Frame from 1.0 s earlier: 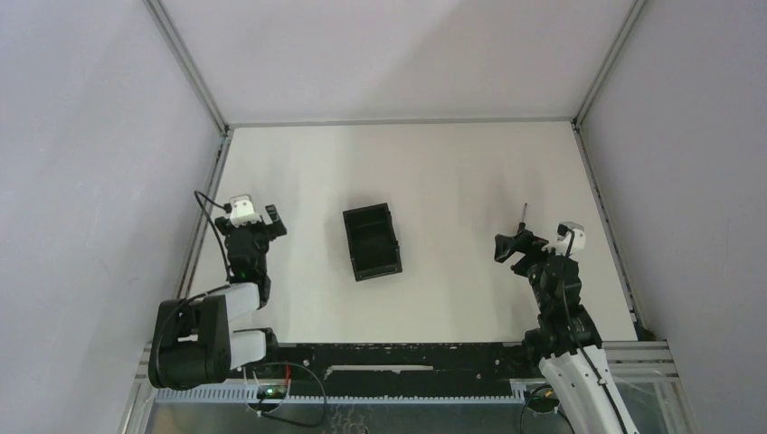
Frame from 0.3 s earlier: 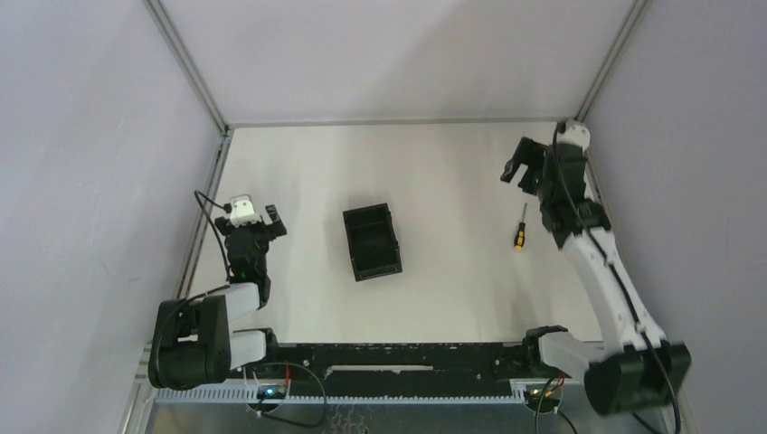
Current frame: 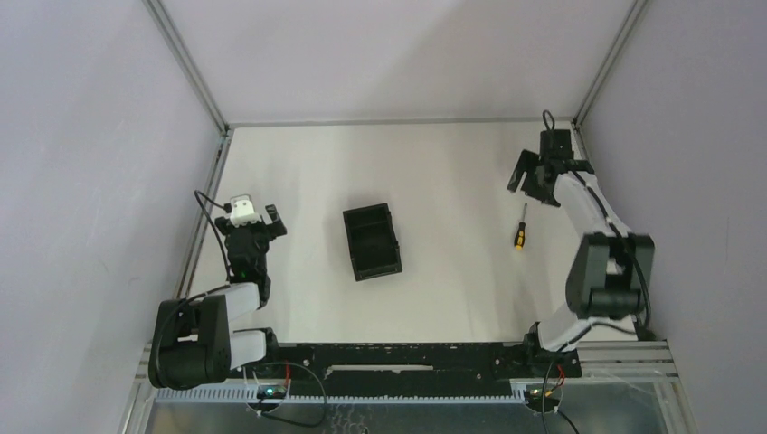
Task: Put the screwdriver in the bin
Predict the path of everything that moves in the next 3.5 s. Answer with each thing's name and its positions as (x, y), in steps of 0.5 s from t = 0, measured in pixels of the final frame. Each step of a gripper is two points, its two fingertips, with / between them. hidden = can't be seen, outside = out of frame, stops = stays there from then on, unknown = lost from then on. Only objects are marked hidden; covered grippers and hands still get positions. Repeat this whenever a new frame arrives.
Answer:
screwdriver with yellow and black handle: (521, 227) (522, 223) (525, 209) (427, 196) (373, 232) (375, 245) stops
right gripper: (511, 188)/(527, 194) (513, 220)/(529, 224) (521, 208)/(529, 209) (423, 194)/(430, 193) (367, 230)/(374, 226) (369, 244)/(376, 239) (364, 241)/(381, 233) (410, 234)/(430, 228)

